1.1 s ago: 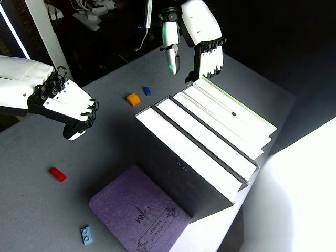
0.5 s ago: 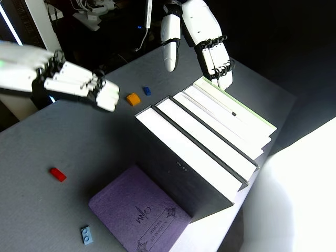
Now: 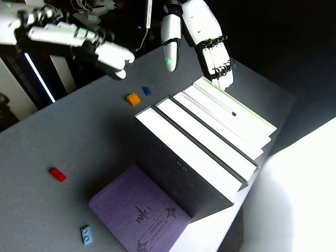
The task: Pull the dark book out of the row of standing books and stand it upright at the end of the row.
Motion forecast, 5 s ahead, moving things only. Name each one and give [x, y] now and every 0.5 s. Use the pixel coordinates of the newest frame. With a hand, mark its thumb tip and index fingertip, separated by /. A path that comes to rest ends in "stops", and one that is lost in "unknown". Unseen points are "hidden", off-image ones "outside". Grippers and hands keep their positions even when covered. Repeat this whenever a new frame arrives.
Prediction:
dark hardcover book: [191, 157] [191, 157] [191, 157] [191, 157] [190, 156] [186, 152] [178, 142] [168, 131] [159, 120] [158, 128] [157, 136]
left robot hand: [66, 41]/[132, 59] [93, 35]/[160, 49] [107, 48]/[171, 63] [120, 61]/[183, 77] [129, 71]/[190, 88] [119, 67]/[179, 86] [105, 62]/[163, 83] [91, 57]/[147, 79] [76, 51]/[130, 75] [65, 60]/[117, 83] [54, 68]/[104, 90]

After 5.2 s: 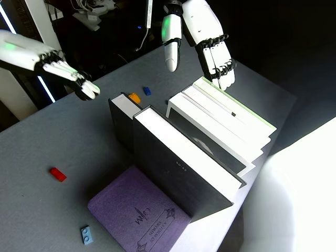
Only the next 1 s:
left robot hand: [50, 71]/[98, 93] [46, 50]/[97, 85] [44, 38]/[96, 80]
right robot hand: [172, 71]/[217, 89] [172, 71]/[208, 86] [171, 71]/[203, 84]

